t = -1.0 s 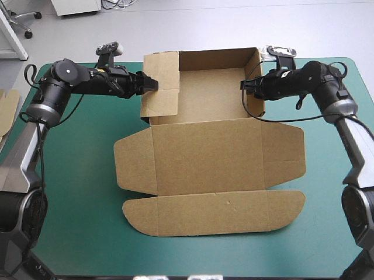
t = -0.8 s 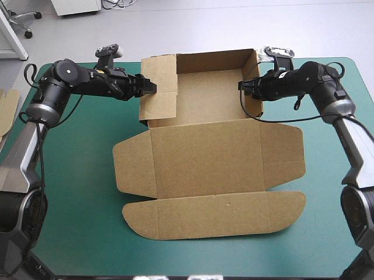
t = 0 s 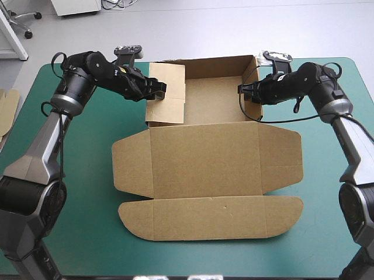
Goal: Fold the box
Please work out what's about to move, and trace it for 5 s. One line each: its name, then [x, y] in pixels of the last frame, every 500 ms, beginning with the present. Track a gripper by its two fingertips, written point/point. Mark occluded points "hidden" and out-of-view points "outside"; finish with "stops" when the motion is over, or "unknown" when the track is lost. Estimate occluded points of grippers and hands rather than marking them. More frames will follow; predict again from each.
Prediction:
brown cardboard box: [207, 153] [207, 155] [207, 156] [203, 157] [203, 163] [205, 169] [207, 171] [209, 168] [212, 166] stops
left gripper: [158, 97]/[160, 99] [160, 100]/[162, 101] [162, 103]/[165, 103] [155, 104]/[157, 104] [158, 108]/[160, 108] [162, 115]/[164, 115] [165, 117]/[167, 117] [166, 117]/[168, 117] [167, 111]/[169, 111] [168, 103]/[171, 103] [169, 97]/[171, 97]
right gripper: [251, 100]/[254, 102] [248, 102]/[250, 104] [245, 104]/[247, 105] [241, 105]/[244, 106] [244, 114]/[246, 115] [247, 123]/[249, 124] [251, 127]/[253, 128] [251, 123]/[253, 124] [252, 113]/[255, 114] [256, 101]/[259, 102] [259, 93]/[262, 94]

